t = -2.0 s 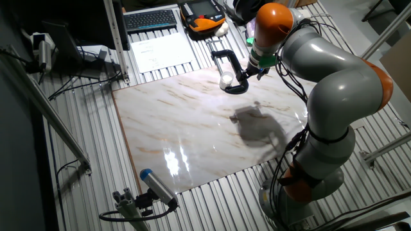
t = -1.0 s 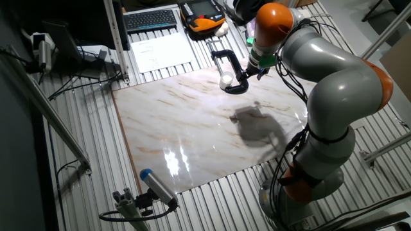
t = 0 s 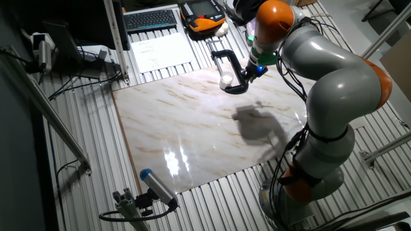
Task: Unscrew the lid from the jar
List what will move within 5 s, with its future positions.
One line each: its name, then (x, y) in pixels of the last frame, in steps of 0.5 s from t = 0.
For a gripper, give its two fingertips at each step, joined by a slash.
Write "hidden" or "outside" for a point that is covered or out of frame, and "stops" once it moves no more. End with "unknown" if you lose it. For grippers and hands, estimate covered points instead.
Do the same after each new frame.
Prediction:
gripper: (246, 82)/(250, 81) (247, 80)/(247, 80) (245, 77)/(245, 77) (240, 75)/(240, 75) (236, 74)/(236, 74) (234, 73)/(234, 73) (233, 71)/(233, 71) stops

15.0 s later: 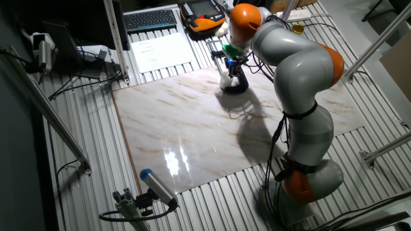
gripper: (230, 75)/(231, 76) (228, 74)/(232, 78) (227, 70)/(234, 79) (226, 70)/(233, 80) (224, 68)/(232, 80) (223, 69)/(232, 82) stops

